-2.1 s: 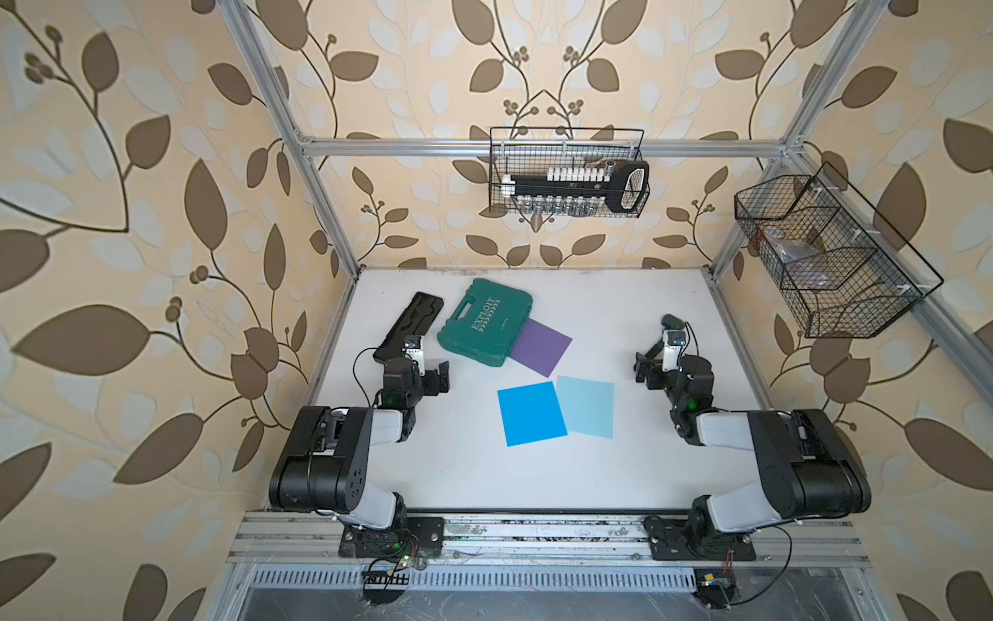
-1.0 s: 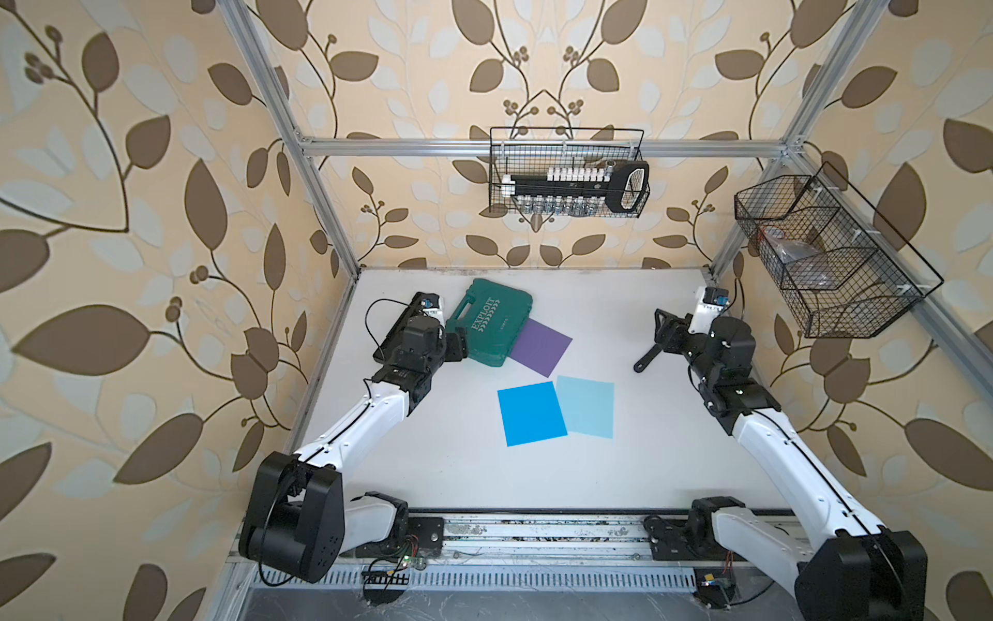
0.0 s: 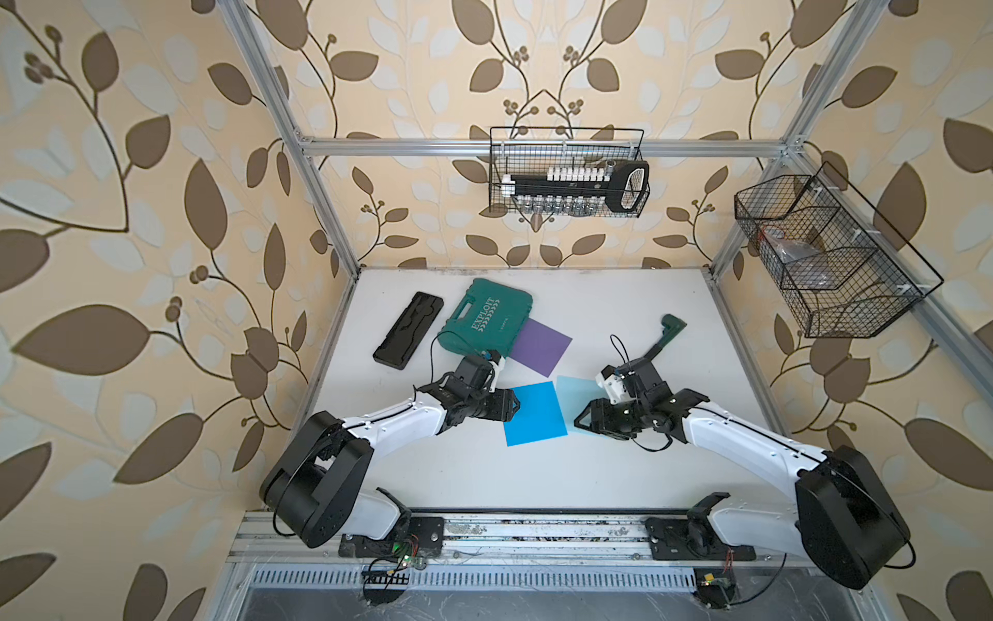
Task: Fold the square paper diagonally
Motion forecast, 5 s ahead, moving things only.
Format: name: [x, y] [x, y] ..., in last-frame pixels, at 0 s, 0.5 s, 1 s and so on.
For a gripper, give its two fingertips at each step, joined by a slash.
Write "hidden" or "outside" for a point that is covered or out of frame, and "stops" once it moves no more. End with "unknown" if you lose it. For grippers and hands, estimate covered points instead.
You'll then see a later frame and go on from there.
bright blue square paper: [532, 413] [532, 413] [533, 412] [536, 412] [539, 415] [545, 419] [551, 424] stops
pale blue square paper: [585, 407] [585, 407] [581, 397] [576, 383] stops
robot's left gripper: [498, 403]/[519, 405] [520, 399]/[540, 402] [520, 406]/[539, 409] [520, 408]/[540, 411] [530, 413]/[549, 417] [534, 412]/[553, 417] [532, 420]/[548, 424] [538, 424]/[552, 427] stops
robot's right gripper: [575, 424]/[592, 428] [573, 427]/[591, 435] [582, 417]/[600, 427] [581, 384]/[597, 395] [581, 392]/[598, 399] [589, 422]/[603, 429] [584, 431]/[598, 438] [575, 428]/[589, 436] [563, 415]/[580, 429] [558, 405]/[573, 417] [569, 414]/[581, 423]

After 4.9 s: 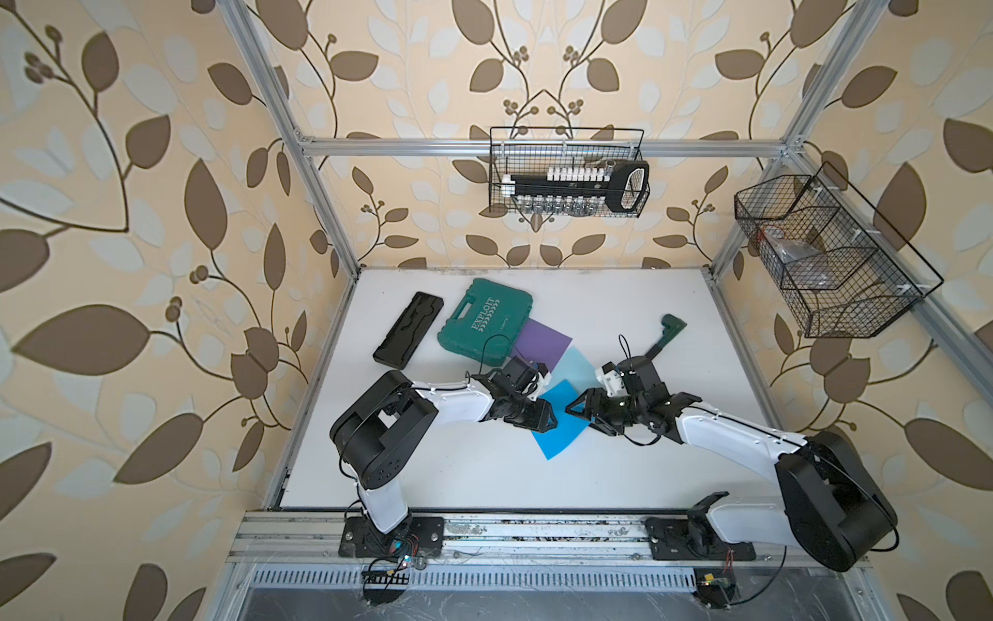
robot's right gripper: [567, 411]/[581, 421] [577, 417]/[588, 422] [582, 416]/[586, 418] [589, 416]/[590, 417] [593, 411]/[593, 411] [593, 407]/[594, 407] [594, 410]/[594, 410] [592, 404]/[593, 404] [577, 406]/[577, 406] [561, 408]/[562, 408] [551, 410]/[553, 410]

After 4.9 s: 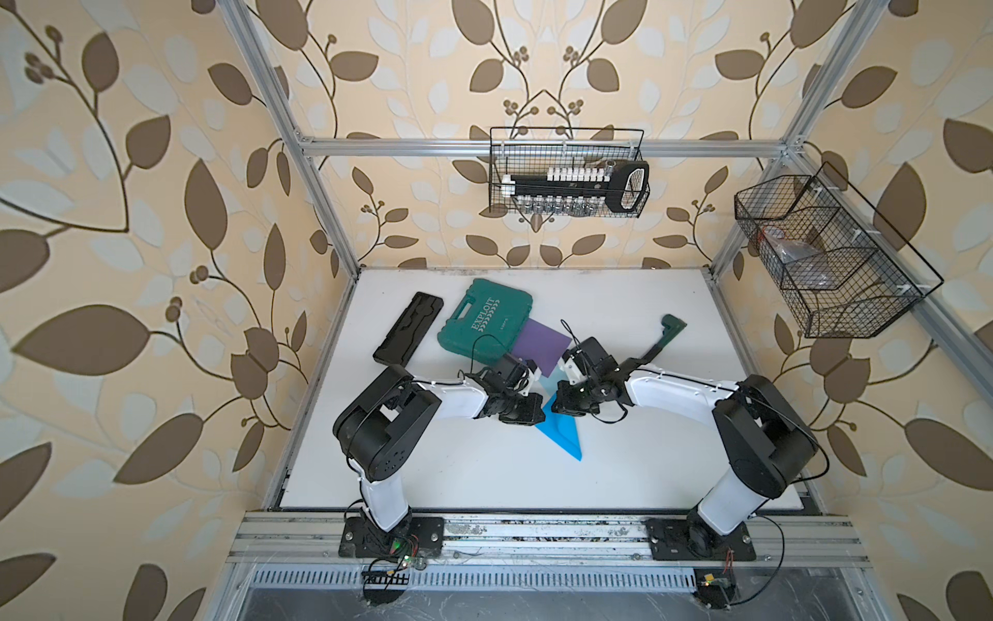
robot's left gripper: [544, 418]/[544, 418] [544, 419]/[544, 419] [542, 419]/[543, 419] [540, 419]/[541, 419] [534, 416]/[535, 416] [519, 405]/[520, 405] [525, 408]/[526, 408] [533, 415]/[533, 415] stops
robot's right gripper: [552, 409]/[554, 409] [548, 412]/[550, 412] [548, 412]/[550, 412] [548, 414]/[550, 414] [549, 392]/[549, 392] [573, 374]/[573, 375] [587, 406]/[587, 406] [589, 406]/[590, 406] [590, 406]/[590, 406] [574, 397]/[574, 398] [551, 403]/[552, 403]

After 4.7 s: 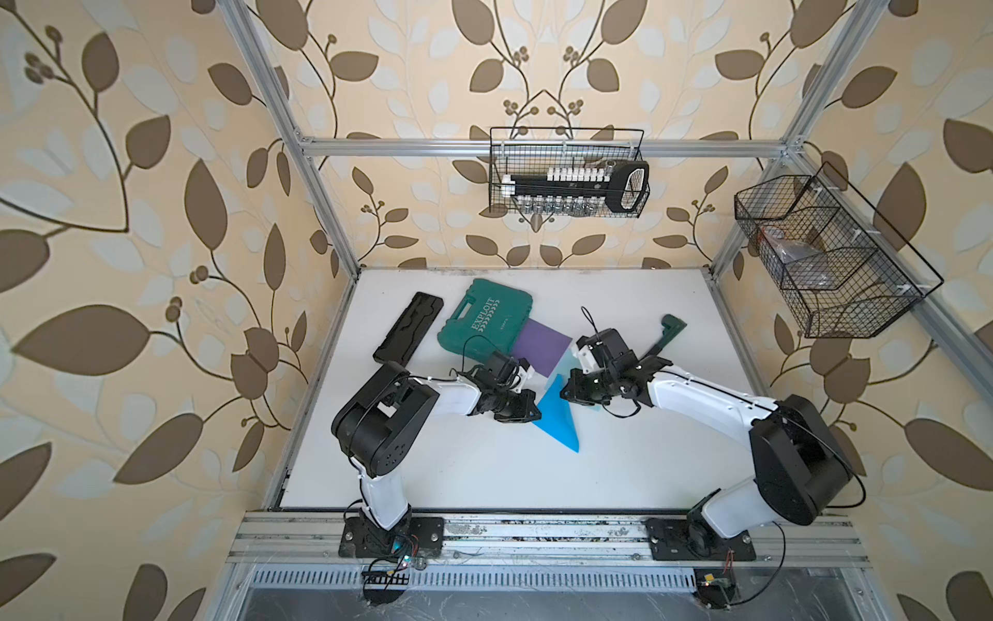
robot's right gripper: [561, 395]/[562, 395] [547, 404]/[548, 404] [544, 407]/[544, 407] [542, 407]/[542, 408] [540, 408]/[542, 408] [538, 407]/[542, 407] [534, 405]/[542, 407] [532, 404]/[542, 406] [541, 407]/[542, 407] stops

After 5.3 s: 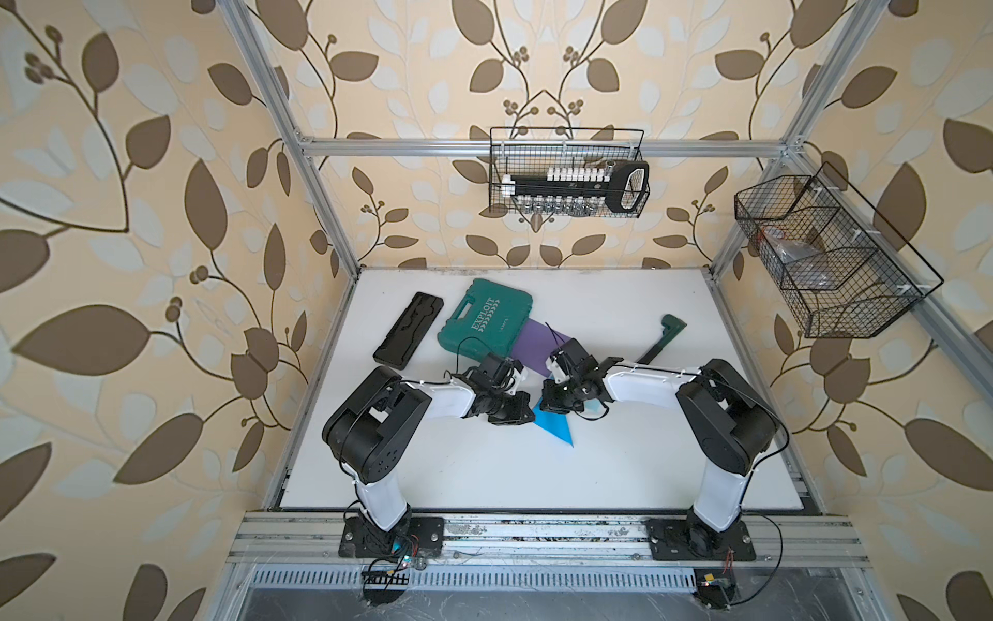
robot's right gripper: [541, 407]/[542, 407] [541, 407]/[542, 407] [541, 408]/[542, 408] [542, 411]/[543, 411] [545, 412]/[545, 412] [545, 412]/[545, 412] [544, 412]/[545, 412] [544, 412]/[545, 412] [543, 411]/[546, 411] [545, 403]/[557, 404] [547, 408]/[566, 409]

